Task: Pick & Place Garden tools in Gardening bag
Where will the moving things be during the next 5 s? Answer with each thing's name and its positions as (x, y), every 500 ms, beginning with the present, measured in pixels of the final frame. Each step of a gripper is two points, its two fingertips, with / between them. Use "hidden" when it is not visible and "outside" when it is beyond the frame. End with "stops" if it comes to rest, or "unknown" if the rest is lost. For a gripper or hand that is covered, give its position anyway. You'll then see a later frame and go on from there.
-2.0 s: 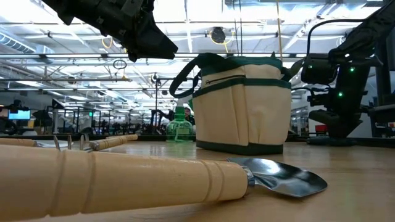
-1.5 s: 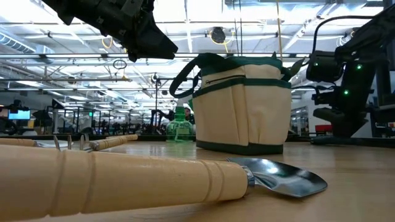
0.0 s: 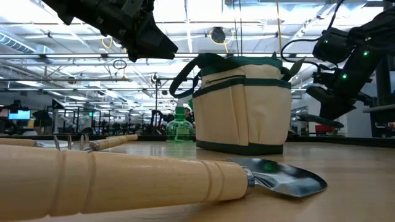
dark green pruning shears: (317, 120) (301, 105) (296, 98) (296, 86) (291, 71) (285, 55) (277, 38) (273, 22) (270, 12) (262, 14) (251, 23)
robot's right gripper: (321, 117)/(324, 117) (305, 104)/(308, 104) (300, 95)/(303, 95) (299, 83)/(302, 84) (293, 68)/(295, 68) (286, 54)/(288, 55) (278, 40)/(279, 42) (274, 21)/(274, 24) (269, 9)/(269, 12) (255, 4)/(255, 8) (243, 16)/(243, 20)

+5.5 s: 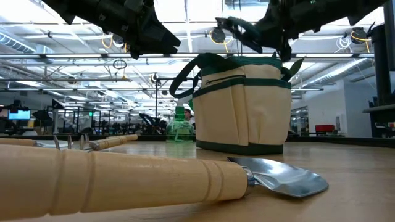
dark green pruning shears: (239, 32) (239, 52) hidden hidden hidden hidden hidden hidden hidden hidden hidden
beige and green gardening bag: (241, 104) (241, 104) (247, 103) (254, 102) (255, 101) (252, 101) (249, 100) (243, 99) (243, 102) (241, 103) (238, 104)
robot's left gripper: (178, 50)/(180, 43) (178, 50)/(180, 43) (176, 52)/(179, 47) (176, 51)/(180, 46) (178, 46)/(182, 40) (179, 46)/(184, 39) (201, 44)/(201, 47) (224, 56)/(219, 64) (217, 71)/(217, 71) (215, 73)/(215, 73) (214, 75)/(213, 76)
robot's right gripper: (242, 38)/(243, 42) (242, 59)/(243, 63) (253, 72)/(255, 77) (261, 86)/(263, 89) (264, 94)/(266, 97) (263, 94)/(264, 97) (257, 98)/(258, 101) (252, 93)/(253, 96) (250, 89)/(251, 94) (241, 72)/(242, 81) (242, 72)/(241, 81)

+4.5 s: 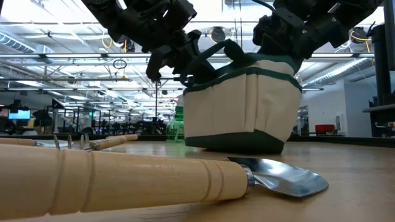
robot's left gripper: (215, 73)/(215, 73) (214, 75)/(213, 76) (214, 74)/(213, 75) (216, 66)/(212, 71) (199, 25)/(198, 23) (184, 50)/(185, 47) (163, 79)/(166, 79) (143, 95)/(147, 96) (127, 110)/(134, 112) (123, 121)/(130, 123) (122, 124)/(129, 125)
robot's right gripper: (241, 72)/(242, 81) (242, 72)/(241, 81) (245, 49)/(243, 60) (251, 41)/(246, 56) (250, 40)/(243, 56) stops

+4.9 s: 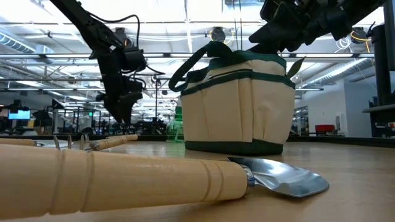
small wooden-handled rake: (115, 139) (115, 139) (115, 139) (115, 139) (115, 139) (116, 138) (124, 129) (137, 108) (150, 92) (163, 78) (174, 60)
robot's left gripper: (122, 124)/(129, 125) (116, 125)/(123, 126) (107, 135)/(114, 136) (110, 136)/(117, 137) (116, 141)/(120, 142) (118, 141)/(120, 142) (126, 131)/(128, 131) (140, 107)/(142, 107) (156, 92)/(157, 92) (168, 81)/(169, 80) (182, 59)/(183, 58)

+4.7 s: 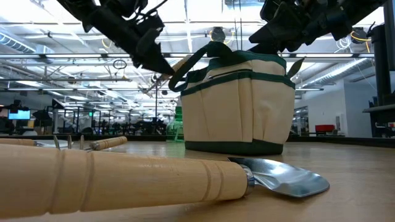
beige and green gardening bag: (236, 103) (236, 103) (236, 103) (236, 103) (236, 103) (236, 103) (235, 103) (231, 103) (225, 104) (219, 105) (215, 105)
small wooden-handled rake: (169, 72) (177, 53) (186, 33) (189, 20) (197, 22) (210, 33) (223, 44) (226, 48) (227, 51) hidden hidden
robot's left gripper: (174, 73)/(175, 72) (185, 52)/(186, 51) (192, 32)/(193, 30) (195, 12)/(196, 11) (198, 6)/(199, 4) (216, 16)/(217, 16) (230, 41)/(230, 42) (225, 64)/(225, 66) (232, 47)/(231, 49) (217, 88)/(215, 91) (215, 94)/(211, 97)

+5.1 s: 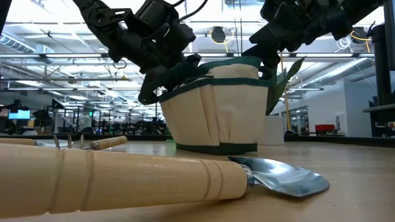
robot's left gripper: (214, 95)/(210, 100) (215, 95)/(209, 101) (217, 92)/(211, 98) (217, 70)/(214, 76) (207, 29)/(208, 31) (197, 31)/(200, 32) (167, 54)/(169, 52) (126, 92)/(131, 88) (110, 111)/(117, 108) (111, 126)/(120, 121) (113, 140)/(123, 135)
robot's right gripper: (249, 39)/(242, 54) (249, 39)/(242, 54) (249, 39)/(242, 54) (254, 41)/(246, 56) (263, 41)/(250, 52) (278, 32)/(263, 44) (287, 44)/(272, 57) stops

